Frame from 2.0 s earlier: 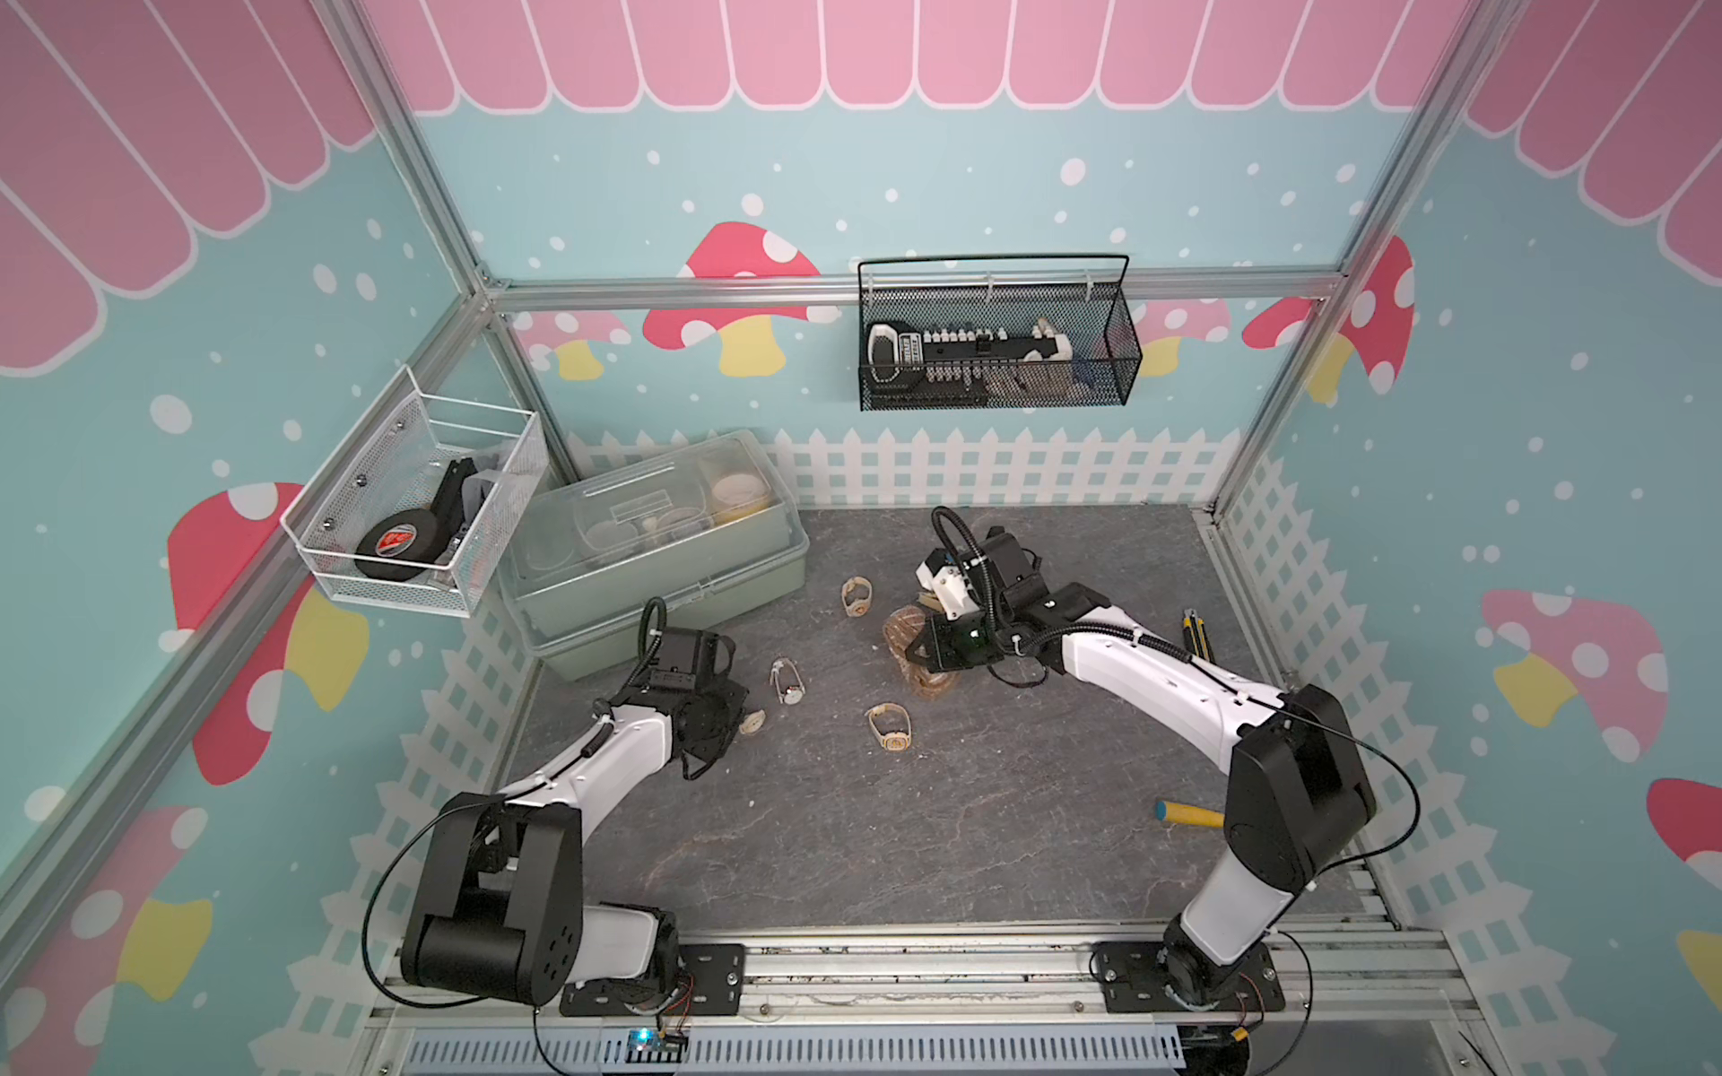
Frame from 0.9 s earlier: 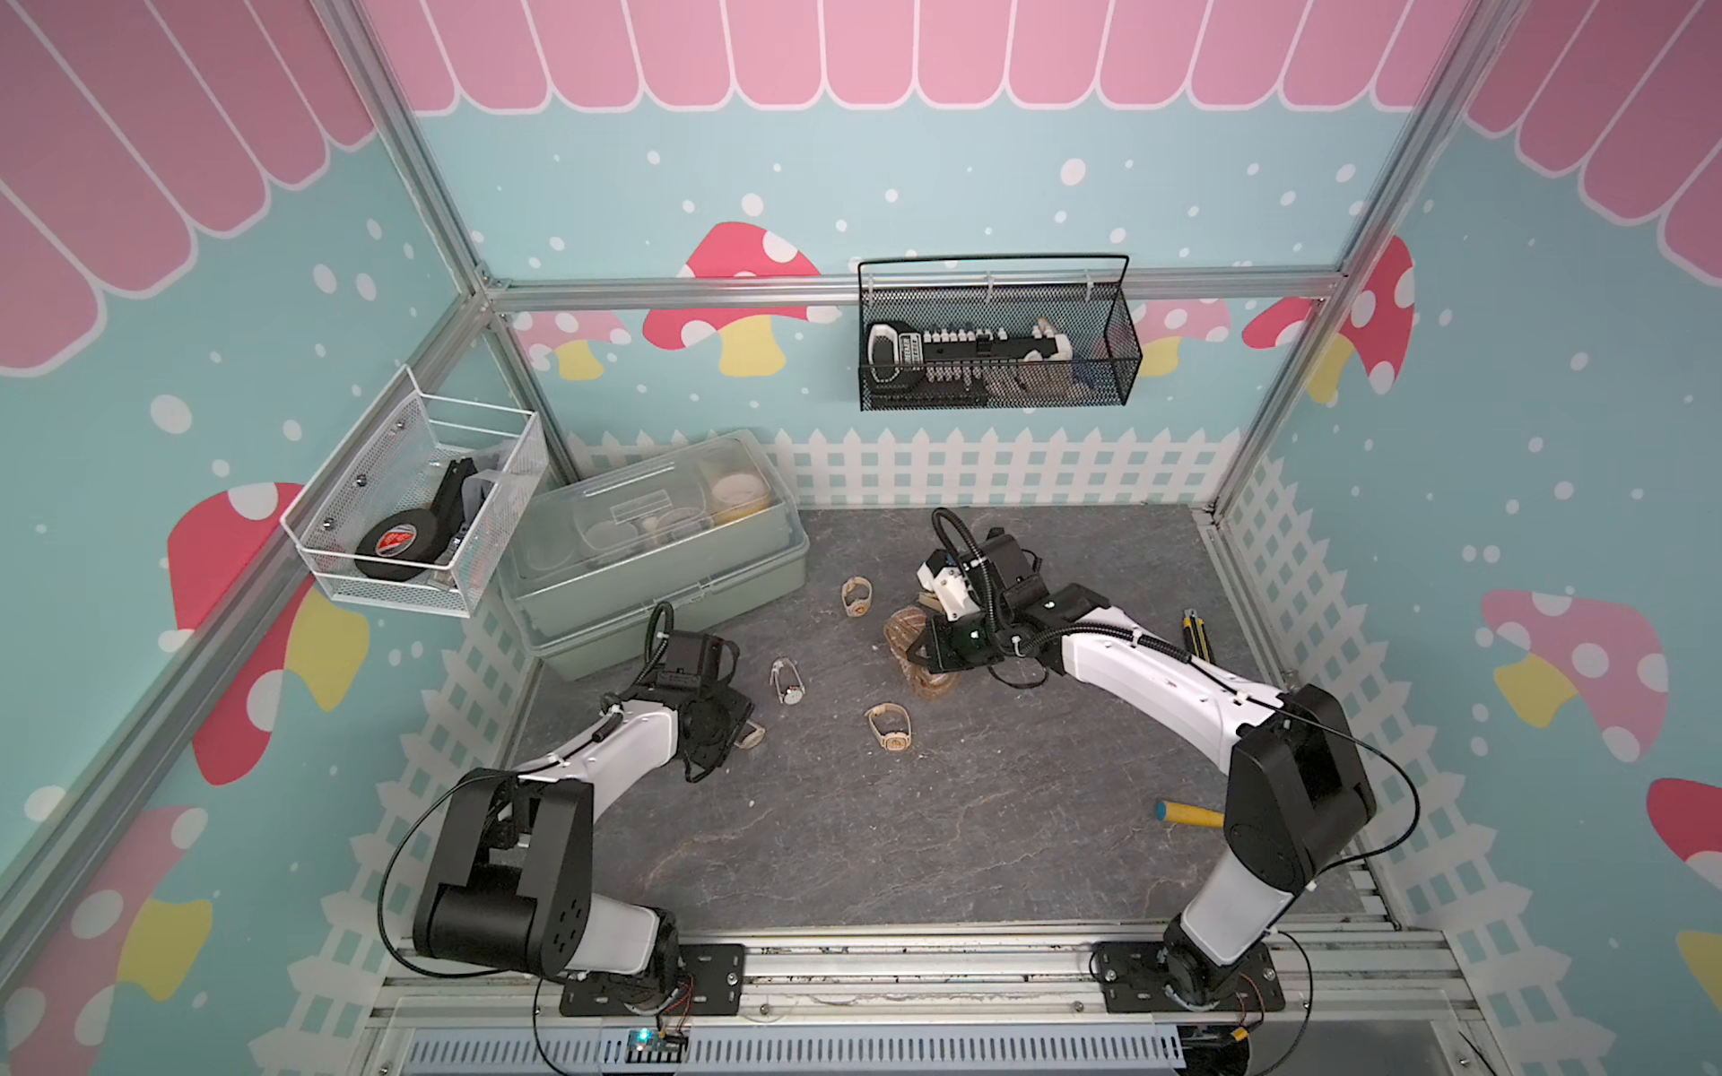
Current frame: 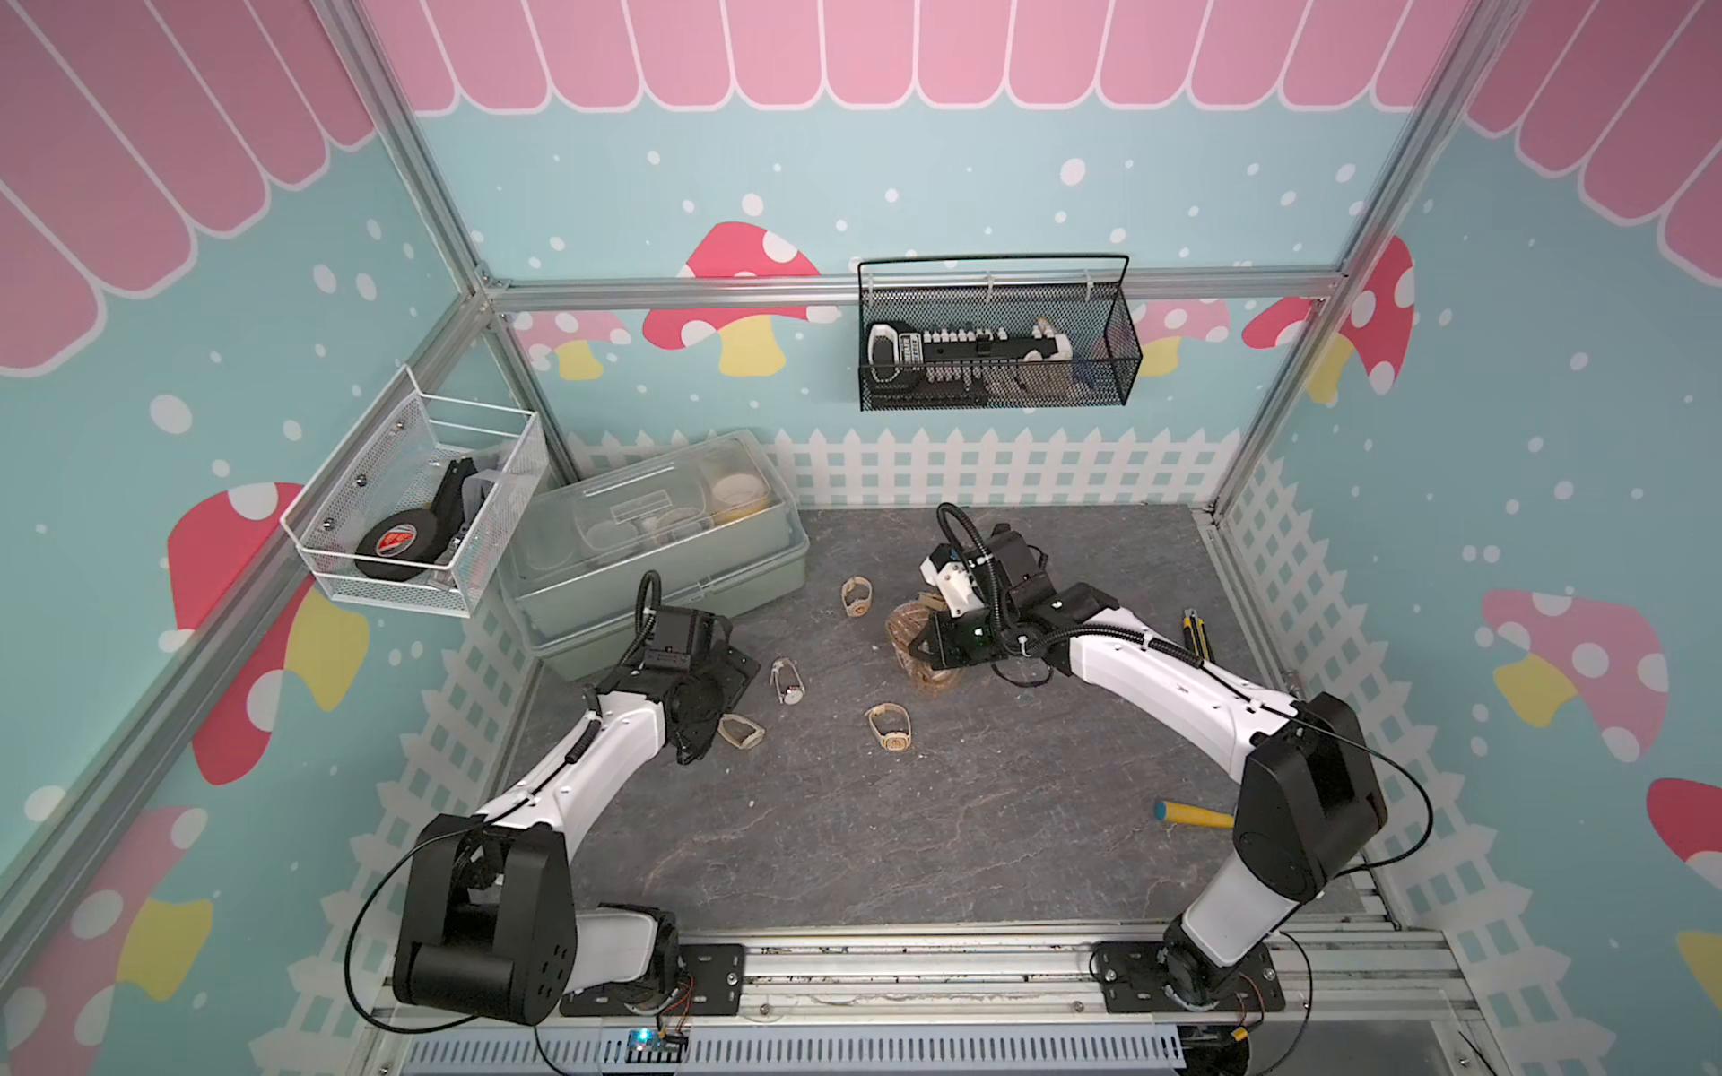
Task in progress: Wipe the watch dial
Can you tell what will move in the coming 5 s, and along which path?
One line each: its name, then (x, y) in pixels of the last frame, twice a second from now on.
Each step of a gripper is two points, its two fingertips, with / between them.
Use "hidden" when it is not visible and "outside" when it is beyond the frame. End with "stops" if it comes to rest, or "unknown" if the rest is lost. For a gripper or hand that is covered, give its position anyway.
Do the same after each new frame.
brown cloth: (920, 640) (923, 640) (944, 654) (967, 666) (988, 681) (996, 695) (1006, 705) (1009, 707) (1009, 707) (1002, 700) (993, 691)
robot's left gripper: (829, 614)/(829, 613) (804, 644)/(804, 643) (758, 668)/(758, 667) (741, 704)/(742, 703) (735, 718)/(737, 713) (733, 732)/(739, 721) (720, 751)/(746, 705) (711, 725)/(748, 668) (741, 694)/(791, 648) (820, 658)/(877, 631) (869, 673)/(926, 659)
robot's right gripper: (884, 615)/(885, 615) (905, 639)/(906, 639) (911, 653)/(912, 653) (911, 654)/(911, 653) (911, 654)/(912, 654) (912, 655)/(913, 655) (913, 655)/(914, 654) (914, 649)/(915, 649) (928, 651)/(929, 650) (963, 668)/(964, 668) (987, 688)/(988, 687)

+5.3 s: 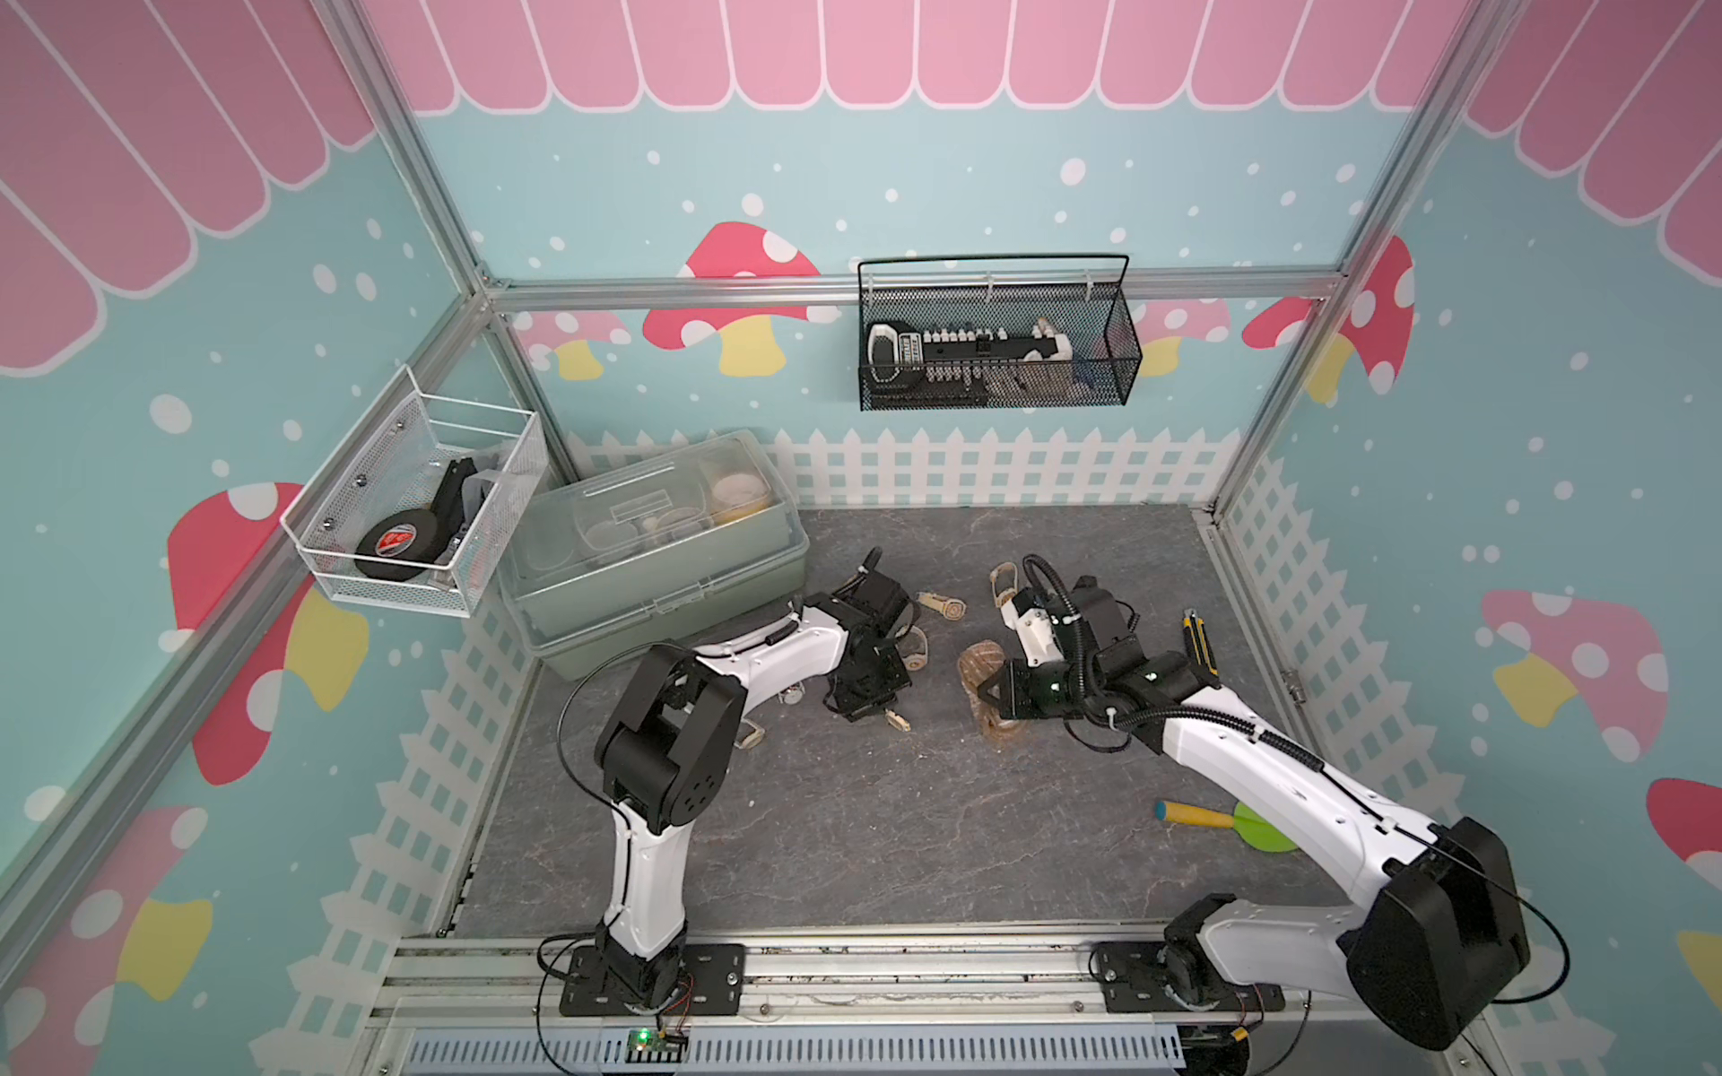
brown cloth: (987, 686) (971, 666) (950, 635) (927, 626) (912, 615) (905, 596) (904, 592) (909, 570) (912, 519) (915, 558) (917, 597)
beige wristwatch: (888, 710) (885, 663) (872, 611) (874, 581) (877, 569) (879, 570) (880, 570) (874, 576) (885, 597) (873, 584) (861, 570)
robot's left gripper: (872, 695)/(932, 684) (868, 730)/(928, 721) (889, 734)/(912, 730) (901, 729)/(901, 728) (888, 691)/(889, 690) (873, 617)/(873, 616) (872, 562)/(872, 561) (880, 556)/(880, 555) (884, 559)/(884, 558) (883, 583)/(883, 582) (853, 573)/(853, 572)
robot's right gripper: (998, 705)/(999, 705) (1004, 712)/(1005, 712) (1005, 712)/(1006, 712) (1001, 711)/(1002, 711) (977, 684)/(978, 684) (950, 648)/(951, 648) (908, 626)/(909, 627) (893, 597)/(893, 597) (890, 585)/(891, 585) (904, 529)/(905, 529) (925, 572)/(926, 572)

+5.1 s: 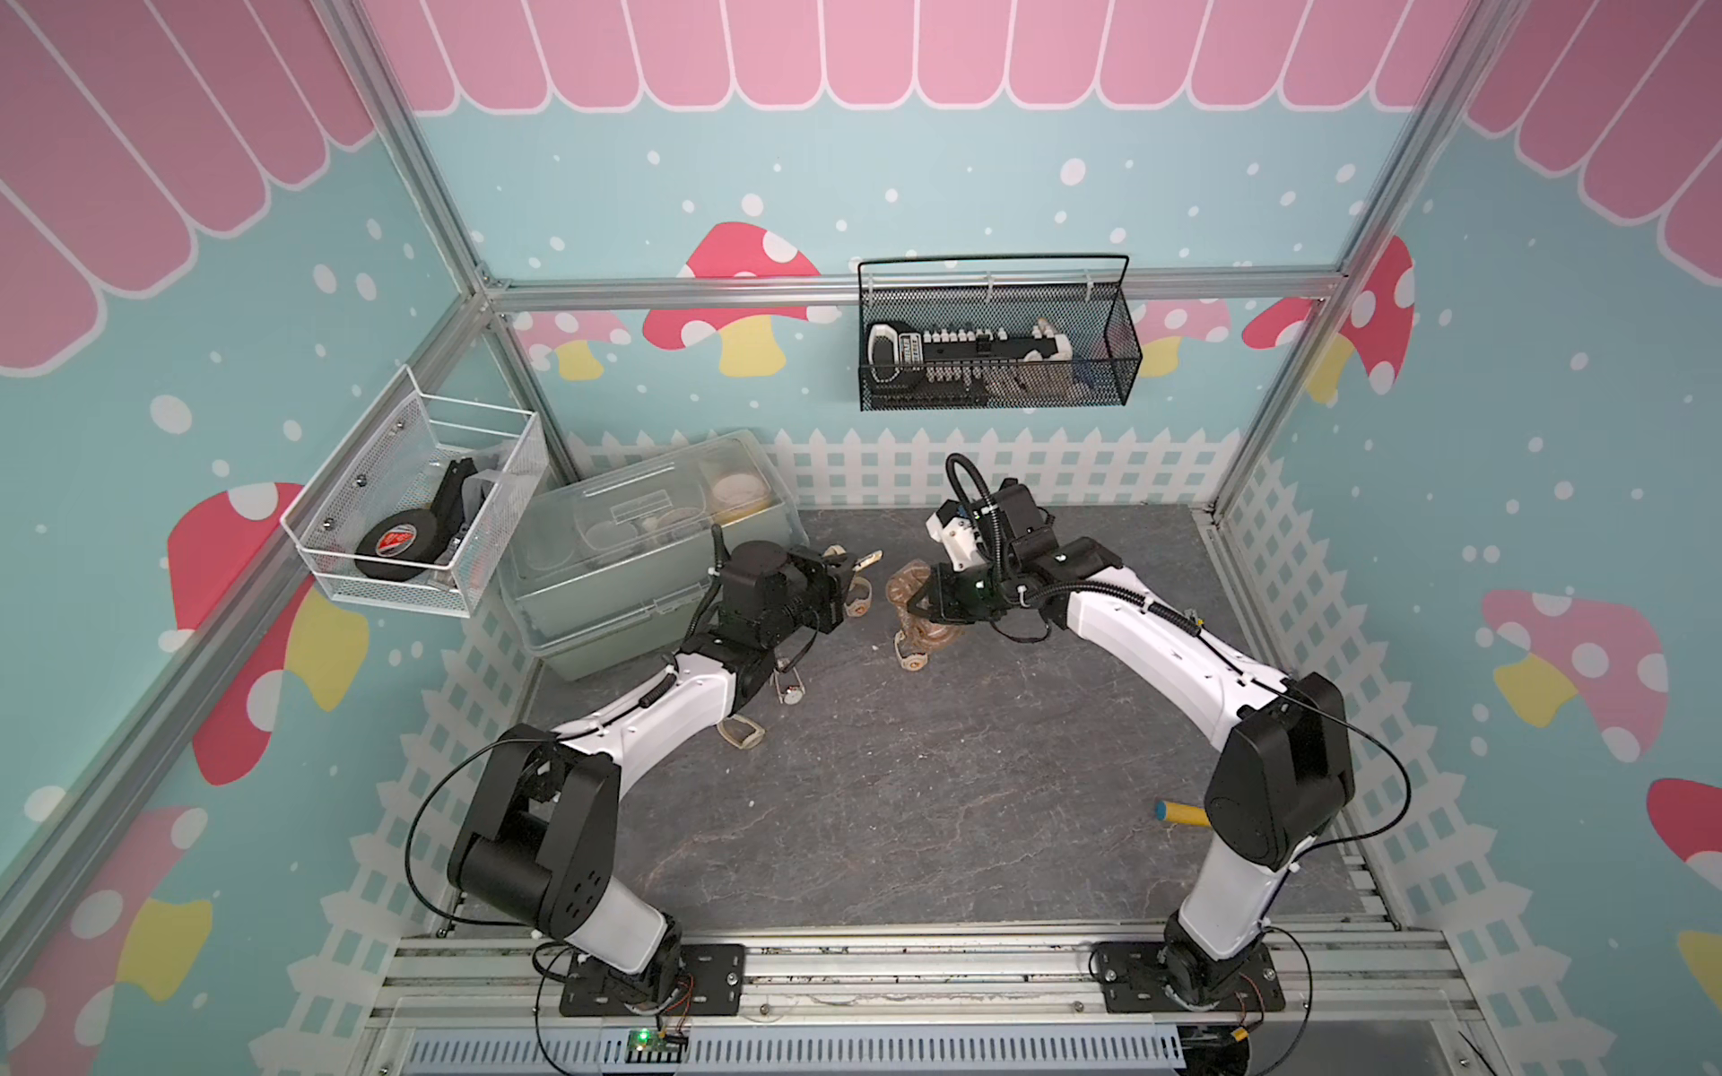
brown cloth: (917, 605) (892, 608) (888, 593) (890, 584) (904, 549) (921, 534) (947, 591) (955, 637) (953, 658) stops
beige wristwatch: (858, 568) (861, 565) (864, 567) (861, 575) (871, 606) (878, 635) (866, 653) (856, 675) (859, 687) stops
robot's left gripper: (852, 568)/(852, 567) (859, 556)/(859, 556) (866, 560)/(866, 559) (868, 567)/(868, 566) (887, 605)/(888, 605) (882, 625)/(882, 624) (866, 649)/(867, 648) (852, 671)/(853, 670) (857, 684)/(858, 684) stops
robot's right gripper: (928, 586)/(929, 586) (892, 615)/(892, 615) (869, 592)/(870, 592) (876, 586)/(877, 586) (890, 524)/(891, 524) (916, 536)/(917, 536) (943, 589)/(944, 590) (950, 632)/(951, 632) (947, 662)/(948, 662) stops

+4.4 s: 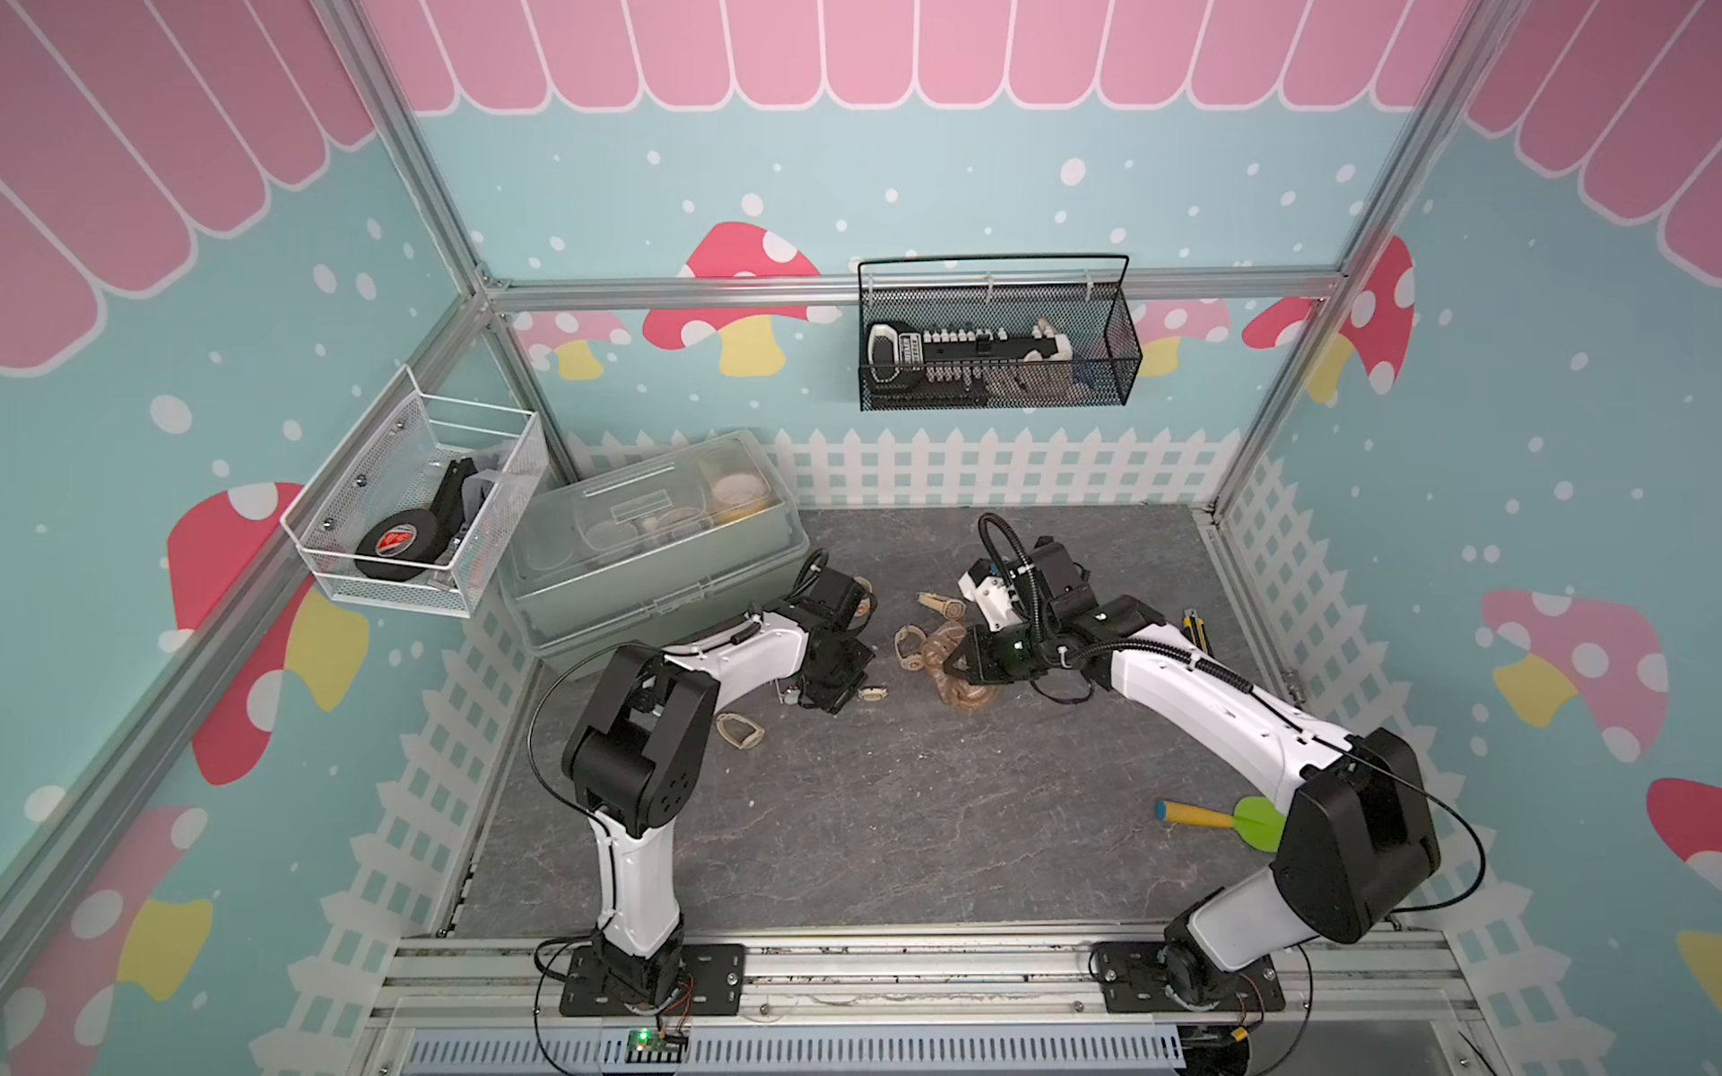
brown cloth: (955, 664) (957, 669) (959, 670) (962, 670) (969, 670) (978, 676) (989, 683) stops
robot's left gripper: (858, 689)/(859, 688) (855, 696)/(863, 687) (838, 702)/(880, 660) (841, 671)/(890, 631) (849, 640)/(904, 609) (866, 632)/(921, 613) (881, 636)/(935, 626) (882, 651)/(930, 645) (887, 650)/(925, 646) (893, 650)/(918, 647) (897, 649)/(907, 648)
robot's right gripper: (949, 667)/(950, 667) (951, 673)/(952, 673) (952, 672)/(954, 672) (955, 670)/(956, 669) (966, 676)/(967, 676) (974, 677)/(975, 676) (985, 686)/(986, 686) (994, 691)/(996, 691) stops

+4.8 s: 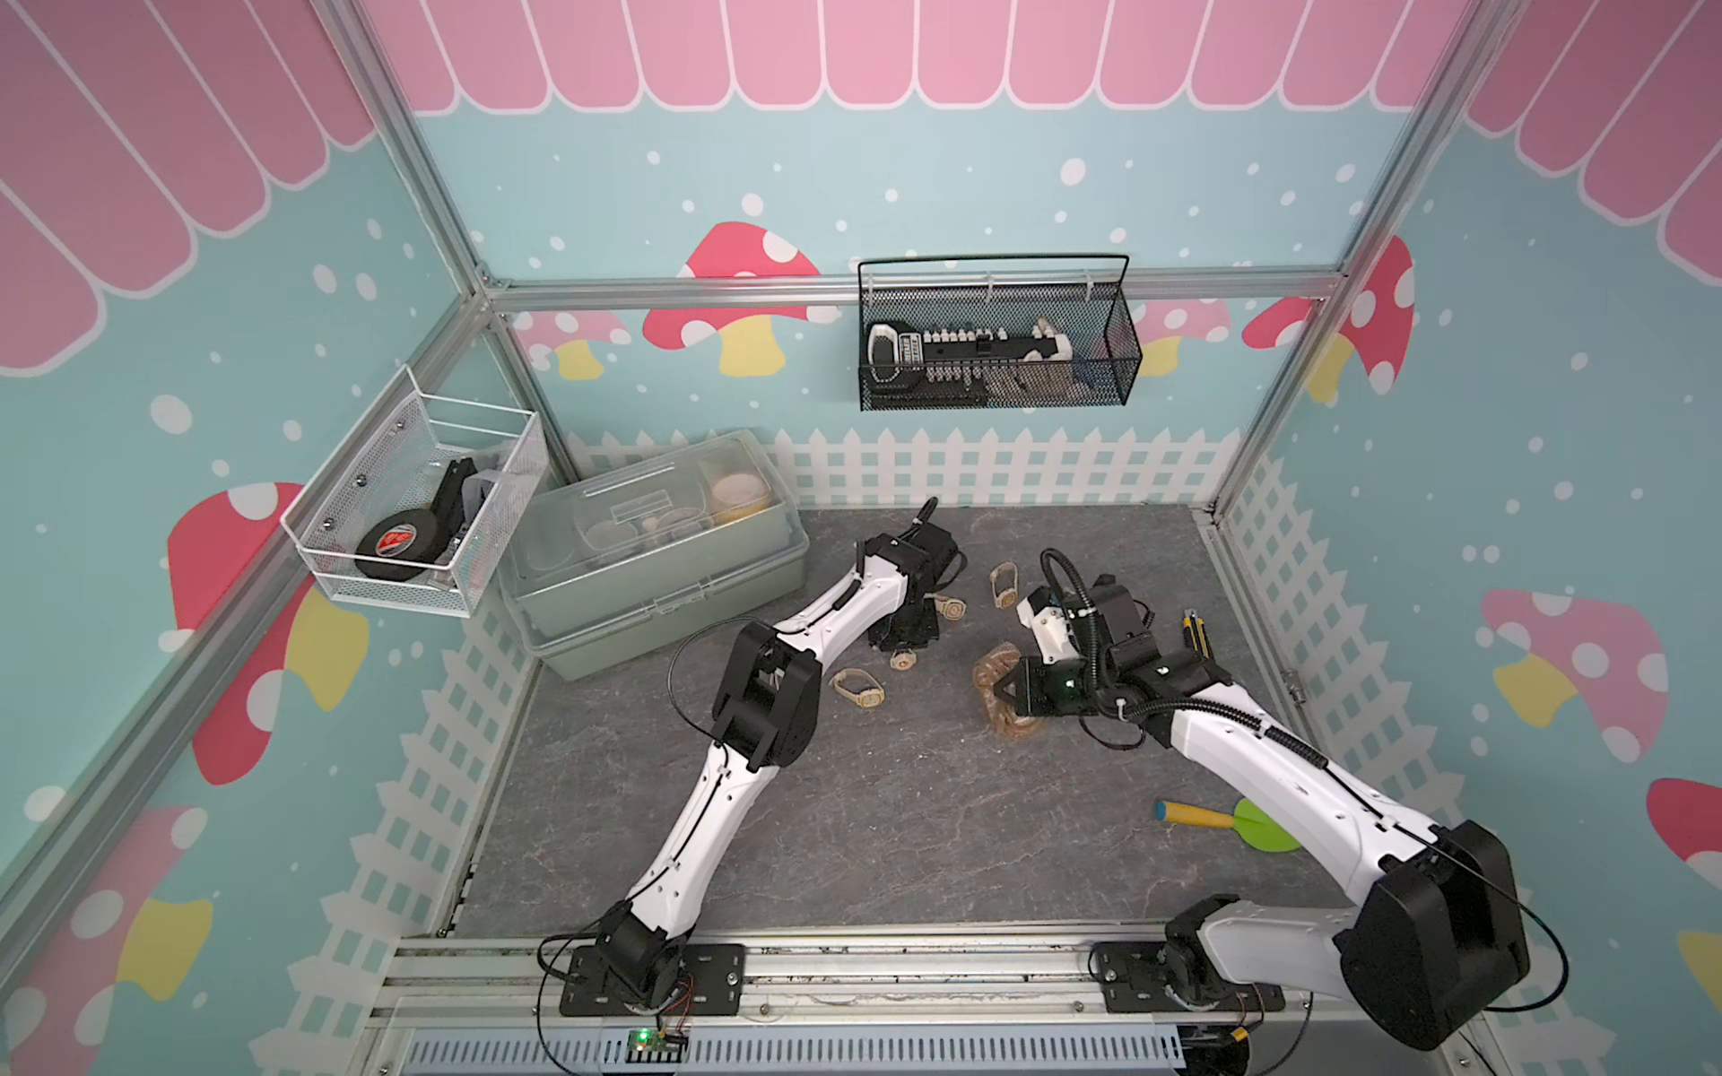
brown cloth: (1004, 689) (1000, 685) (995, 681) (993, 668) (980, 644) (957, 611) (940, 588) (933, 574) (934, 566) (947, 568) (960, 606)
beige wristwatch: (904, 648) (899, 654) (893, 659) (892, 635) (899, 608) (902, 586) (906, 573) stops
robot's left gripper: (895, 649)/(911, 648) (899, 650)/(900, 650) (896, 660)/(896, 660) (897, 629)/(897, 629) (904, 601)/(904, 600) (907, 571)/(907, 570) stops
robot's right gripper: (1000, 690)/(1000, 690) (1000, 690)/(1000, 690) (993, 685)/(994, 685) (987, 668)/(988, 668) (974, 644)/(975, 644) (955, 611)/(956, 612) (930, 585)/(931, 585) (919, 572)/(920, 573) (927, 553)/(928, 554) (946, 564)/(947, 564) (953, 608)/(954, 609)

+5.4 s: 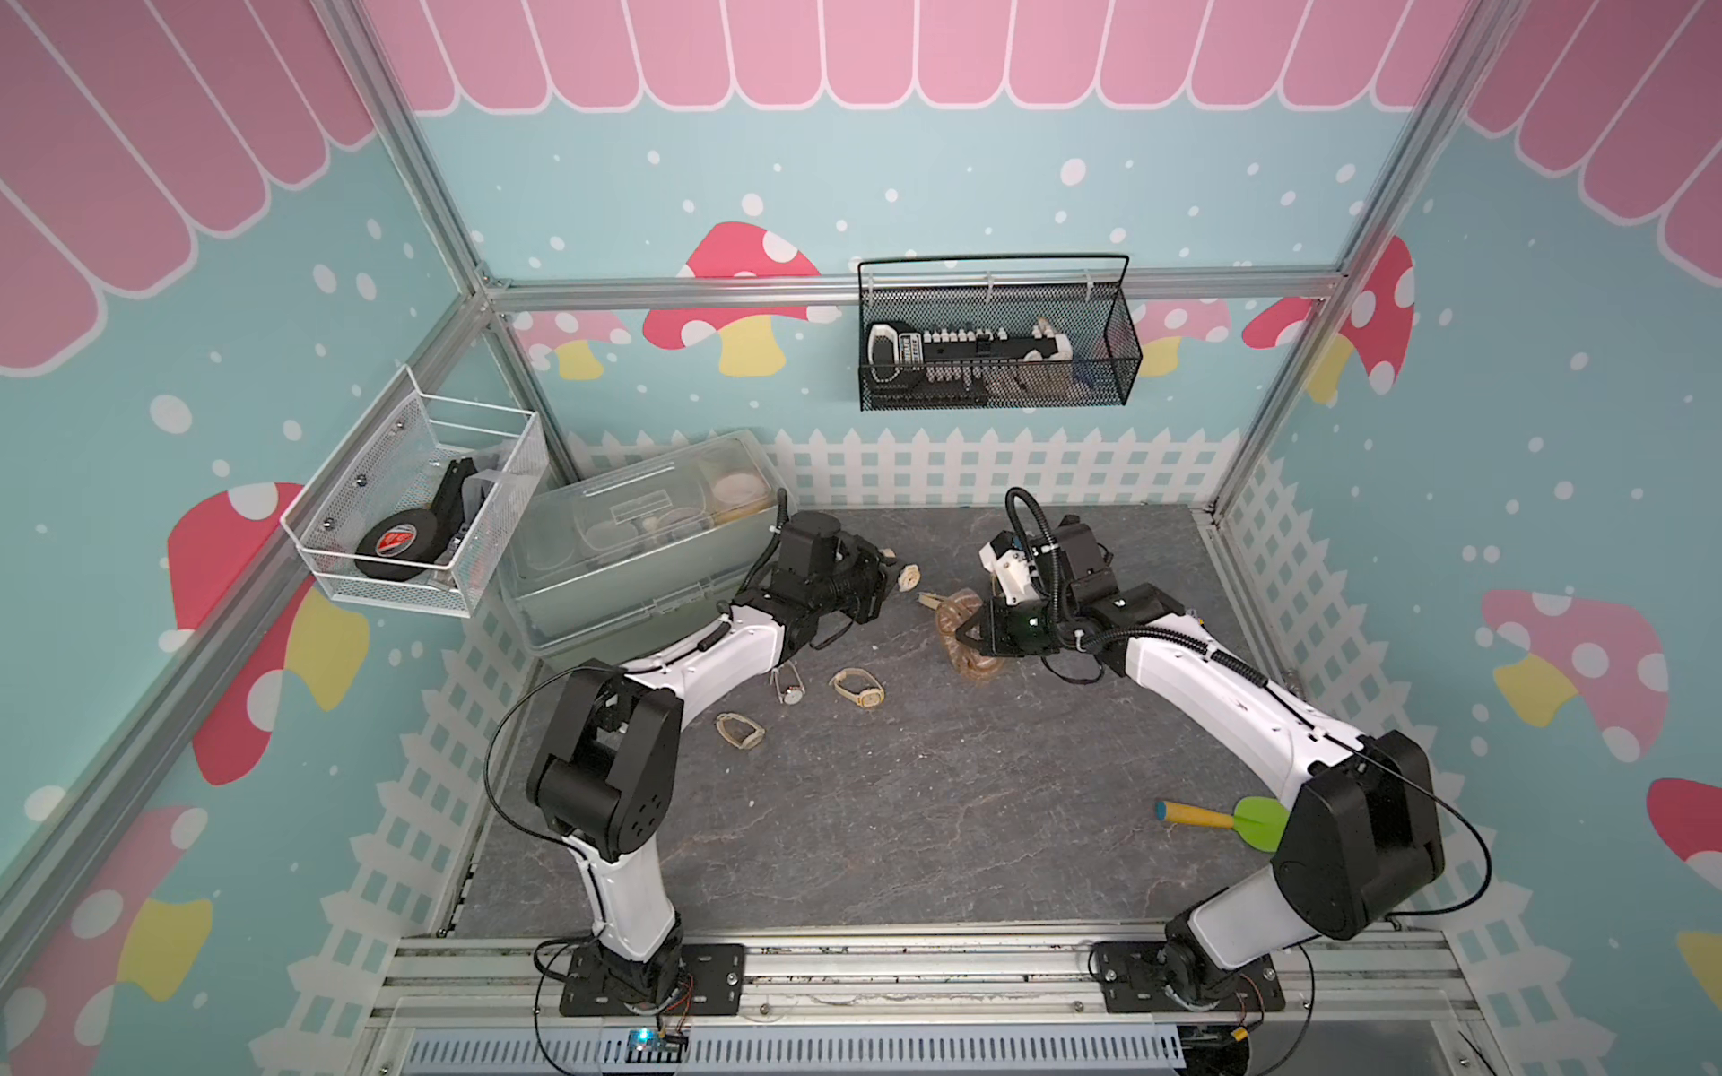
brown cloth: (966, 632) (977, 664) (982, 675) stops
beige wristwatch: (896, 576) (896, 592) (888, 621) (867, 641) (839, 659) (825, 671) (810, 683) (814, 714) (818, 734) stops
robot's left gripper: (904, 566)/(904, 565) (902, 582)/(902, 581) (894, 615)/(894, 614) (869, 637)/(870, 636) (836, 655)/(837, 654) (823, 651)/(824, 651) (813, 675)/(813, 675) (816, 719)/(817, 718) (813, 736)/(823, 732) (794, 729)/(846, 709) (804, 661)/(868, 646)
robot's right gripper: (961, 634)/(962, 635) (973, 668)/(974, 668) (978, 677)/(979, 677) stops

